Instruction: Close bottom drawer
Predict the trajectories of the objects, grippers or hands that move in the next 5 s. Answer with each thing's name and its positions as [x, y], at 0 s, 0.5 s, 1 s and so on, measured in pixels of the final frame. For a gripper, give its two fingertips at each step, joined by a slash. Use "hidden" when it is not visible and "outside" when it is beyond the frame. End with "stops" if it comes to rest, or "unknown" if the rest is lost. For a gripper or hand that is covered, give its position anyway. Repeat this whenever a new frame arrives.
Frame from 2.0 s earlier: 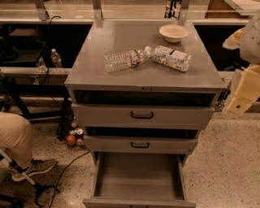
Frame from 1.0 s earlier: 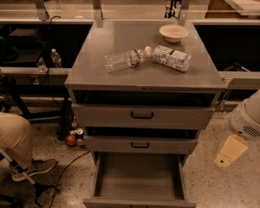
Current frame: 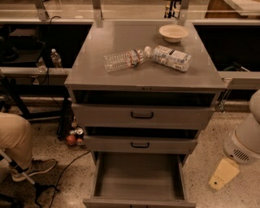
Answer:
grey metal drawer with black handle: [139, 182] [139, 182] [139, 182] [139, 182] [139, 182] [139, 182] [139, 182] [139, 182] [139, 181] [139, 178] [139, 176]
robot gripper with yellow fingers: [211, 191]/[208, 185] outside outside outside outside outside outside outside outside outside [160, 206]/[158, 204]

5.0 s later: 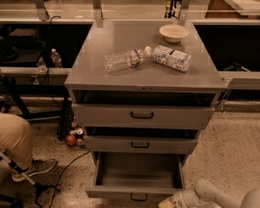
grey metal drawer with black handle: [139, 176] [139, 176] [139, 175] [139, 173] [139, 169] [139, 169] [139, 169] [139, 167] [139, 164] [139, 163] [139, 162]
robot gripper with yellow fingers: [160, 206]/[158, 204] [158, 206]/[157, 203] [154, 202]/[153, 199] [151, 197]/[151, 195] [148, 191]/[147, 189] [149, 190]/[148, 188] [151, 188]/[150, 185] [154, 183]/[154, 181] [156, 180]/[156, 177] [155, 176]/[155, 174] [155, 173]/[155, 170]

